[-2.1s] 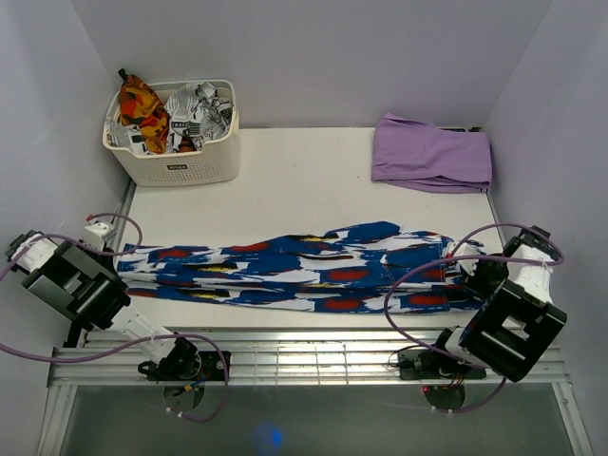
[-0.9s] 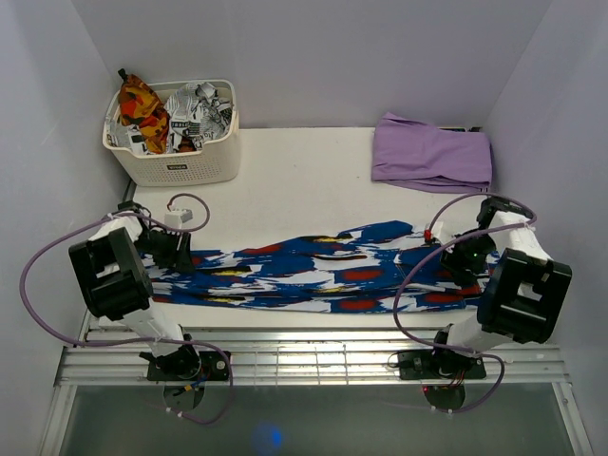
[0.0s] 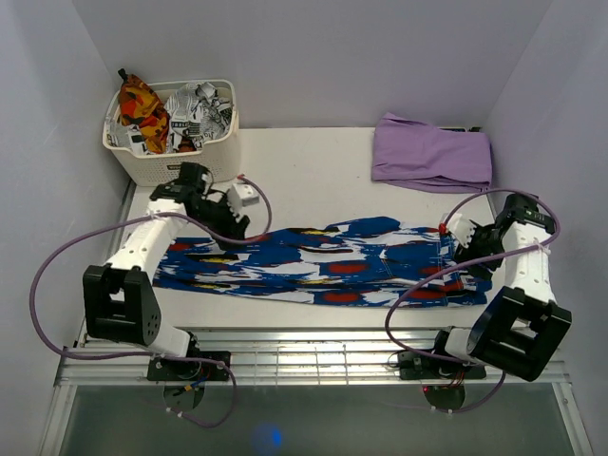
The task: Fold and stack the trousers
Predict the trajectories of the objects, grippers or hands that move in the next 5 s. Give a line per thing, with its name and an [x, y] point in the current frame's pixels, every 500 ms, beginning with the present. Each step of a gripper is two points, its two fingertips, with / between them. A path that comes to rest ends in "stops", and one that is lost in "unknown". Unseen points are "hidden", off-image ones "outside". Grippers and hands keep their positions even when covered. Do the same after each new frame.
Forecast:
blue patterned trousers: [323, 265] [323, 265] [323, 265] [323, 265] [321, 265] [321, 264] [320, 263] [319, 261] [315, 259] [310, 270] [306, 269]
robot's left gripper: [236, 229]/[245, 246] [267, 275]/[269, 291] [264, 280]/[266, 290] [266, 283]/[266, 283] [265, 283]/[265, 283] [265, 265]/[265, 265] [264, 265]/[264, 265] [264, 266]/[264, 266] [261, 260]/[261, 260] [251, 304]/[251, 305] [246, 260]/[254, 281]
robot's right gripper: [471, 274]/[480, 254] [465, 294]/[470, 275] [467, 293]/[473, 268] [469, 298]/[473, 275] [471, 293]/[475, 267] [472, 294]/[476, 267] [475, 289]/[478, 260] [475, 286]/[475, 271] [481, 262]/[481, 262] [467, 294]/[468, 293] [488, 225]/[500, 194]

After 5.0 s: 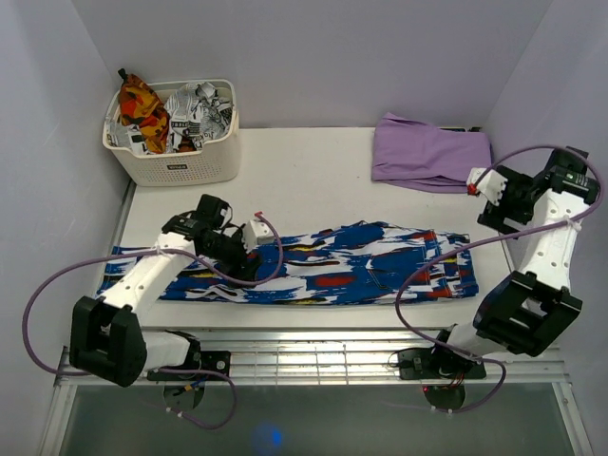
blue patterned trousers: [306, 269] [315, 267] [323, 265] [325, 265] [326, 265] stops
robot's left gripper: [247, 265]/[255, 286] [207, 258]/[226, 265] [165, 240]/[187, 239] [133, 237]/[151, 235] [142, 244]/[149, 243] [143, 236]/[143, 236] [132, 234]/[148, 234] [270, 202]/[278, 213] [322, 231]/[326, 239] [343, 290]/[343, 291] [342, 286]/[342, 287]
robot's right gripper: [493, 228]/[505, 197] [413, 269]/[423, 251] [444, 272]/[460, 256] [420, 260]/[433, 241] [422, 282]/[433, 265] [423, 282]/[434, 265] [421, 277]/[431, 261] [400, 205]/[410, 195] [392, 240]/[400, 233] [399, 231]/[399, 231] [402, 218]/[402, 218]

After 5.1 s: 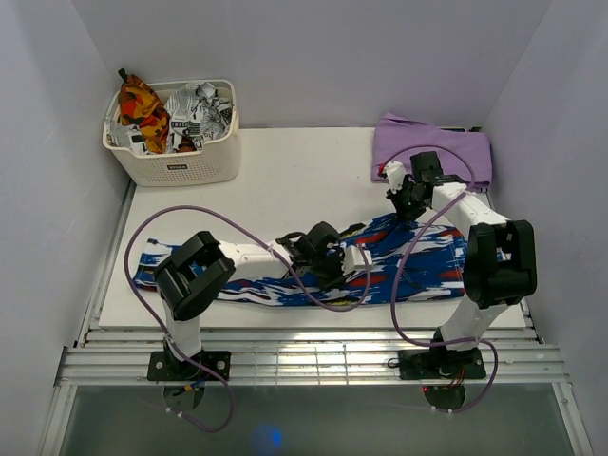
blue patterned trousers: [330, 265] [330, 262] [330, 262] [330, 262] [330, 261] [330, 261] [330, 261] [328, 260] [326, 252] stops
robot's left gripper: [341, 285]/[341, 286] [314, 242]/[322, 252] [341, 222]/[347, 229] [380, 228]/[386, 233] [373, 220]/[373, 220] [335, 193]/[345, 199] [243, 239]/[253, 240] [176, 255]/[185, 249] [148, 223]/[161, 220] [138, 218]/[155, 216] [127, 253]/[145, 248]
robot's right gripper: [401, 218]/[401, 218] [391, 202]/[411, 189] [424, 246]/[427, 245] [448, 263]/[449, 262] [450, 273]/[451, 273] [437, 261]/[448, 257] [386, 253]/[400, 246] [373, 253]/[387, 254] [374, 245]/[388, 245] [373, 193]/[392, 185] [368, 218]/[378, 213]

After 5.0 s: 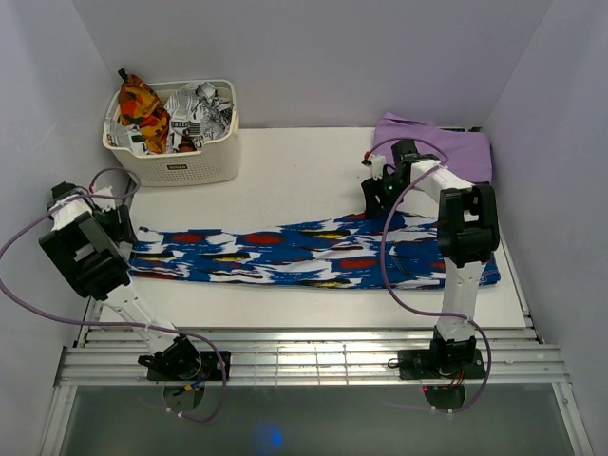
blue patterned trousers: [326, 252] [326, 251] [310, 253] [323, 254] [337, 255] [344, 256] [349, 256] [346, 254] [332, 248] [315, 245] [315, 245]
robot's left gripper: [120, 247]/[139, 242] [148, 255]/[148, 255] [123, 238]/[123, 238] [195, 204]/[195, 204] [274, 232]/[274, 232] [306, 241]/[306, 241] [310, 252]/[325, 251] [304, 233]/[321, 238] [264, 257]/[275, 251] [243, 264]/[256, 259] [238, 266]/[252, 266]
robot's right gripper: [367, 218]/[379, 212] [374, 217]/[375, 217] [377, 218]/[397, 209] [455, 252]/[479, 250] [454, 263]/[476, 262] [448, 263]/[467, 264] [445, 262]/[464, 263] [446, 247]/[461, 248] [346, 224]/[352, 221] [410, 217]/[411, 217] [424, 210]/[447, 206]

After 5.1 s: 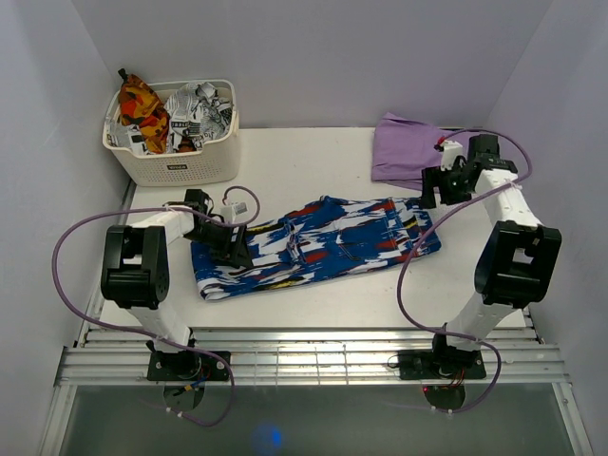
robot's left gripper: [238, 266]/[251, 267] [249, 249]/[261, 260] [274, 258]/[287, 274] [280, 261]/[282, 263] [281, 271]/[282, 273] [280, 271]/[288, 281] [257, 238]/[276, 250] [200, 240]/[216, 232] stops
robot's right gripper: [419, 207]/[441, 202] [380, 242]/[385, 241] [382, 245]/[384, 245] [383, 245]/[384, 245] [383, 245]/[385, 245] [385, 249]/[385, 249] [382, 260]/[392, 258] [324, 240]/[334, 239] [287, 255]/[301, 257] [286, 255]/[295, 256] [291, 247]/[292, 247]

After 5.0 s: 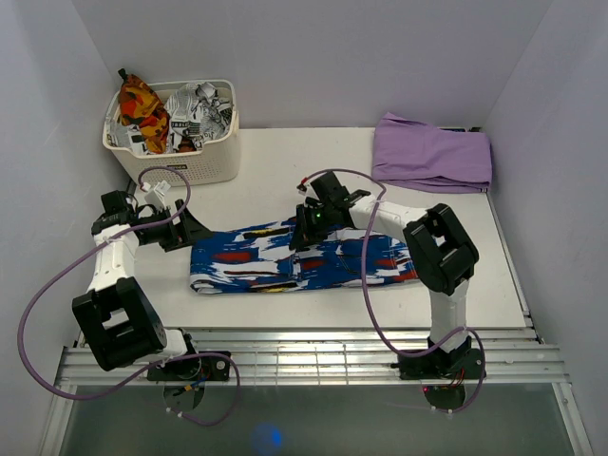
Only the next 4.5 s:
robot's left gripper: [196, 241]/[212, 233] [208, 248]/[214, 242] [213, 268]/[218, 261] [202, 246]/[208, 241] [220, 246]/[223, 242] [221, 274]/[223, 268] [209, 224]/[213, 220] [220, 233]/[225, 224] [187, 243]/[201, 235] [211, 253]/[216, 249]
robot's right gripper: [291, 247]/[292, 247] [297, 250]/[298, 250] [303, 250]/[304, 250] [308, 240]/[310, 240] [301, 240]/[312, 240] [301, 238]/[313, 239] [300, 237]/[319, 237] [313, 235]/[331, 231] [305, 247]/[313, 245] [308, 252]/[315, 251]

